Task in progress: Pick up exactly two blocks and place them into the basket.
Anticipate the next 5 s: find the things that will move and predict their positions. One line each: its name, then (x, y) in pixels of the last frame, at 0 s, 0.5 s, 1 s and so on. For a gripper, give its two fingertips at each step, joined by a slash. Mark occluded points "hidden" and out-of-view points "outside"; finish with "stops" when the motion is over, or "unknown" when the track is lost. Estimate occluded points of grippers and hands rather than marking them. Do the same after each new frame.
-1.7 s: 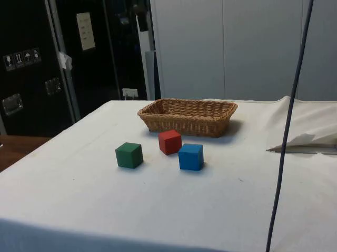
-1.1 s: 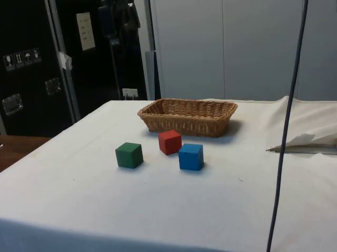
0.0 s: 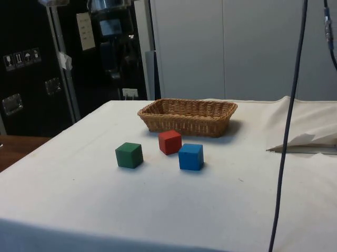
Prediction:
green block: (129, 155) (129, 155) (129, 155) (129, 155) (129, 155) (129, 155) (128, 157) (126, 153) (125, 141) (126, 122) (131, 106)
robot gripper: (117, 87)/(134, 78) (116, 104)/(132, 94) (115, 121)/(131, 110) (113, 138)/(129, 125) (113, 157)/(131, 143) (115, 164)/(132, 148) (117, 164)/(130, 153) (117, 159)/(127, 150) (116, 147)/(127, 138) (117, 128)/(128, 120) (123, 112)/(133, 104)

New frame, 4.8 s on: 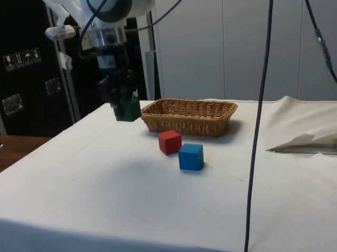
green block: (127, 110) (136, 100) (145, 91) (153, 85) (157, 93) (160, 100) (161, 103) (162, 107) (161, 114) stops
robot gripper: (120, 116)/(130, 108) (129, 106)/(139, 98) (138, 95)/(148, 88) (147, 88)/(155, 82) (151, 98)/(159, 90) (154, 106)/(161, 98) (155, 109)/(163, 101) (156, 113)/(164, 104) (155, 113)/(165, 103) (155, 103)/(165, 93) (159, 88)/(170, 80)

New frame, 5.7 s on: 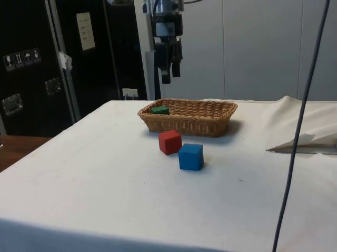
robot gripper: (166, 83)/(176, 76) (166, 94)/(176, 85) (165, 110)/(176, 98) (164, 124)/(177, 111) (163, 133)/(178, 120) (161, 145)/(177, 131) (159, 145)/(175, 131) (157, 142)/(173, 128) (156, 140)/(173, 126) (157, 142)/(174, 128) (155, 148)/(173, 134)

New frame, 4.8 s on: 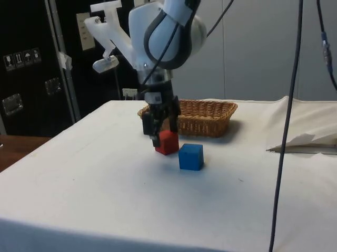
red block: (166, 142) (165, 143) (161, 141) (161, 124) (167, 109) (175, 99) (181, 98) (185, 107) (186, 118) stops
robot gripper: (156, 146)/(174, 132) (155, 150)/(171, 136) (158, 148)/(169, 136) (158, 130)/(169, 119) (165, 114)/(176, 105) (174, 104)/(183, 96) (180, 102)/(188, 95) (184, 113)/(192, 104) (181, 122)/(194, 111) (180, 114)/(193, 105) (177, 101)/(190, 92)

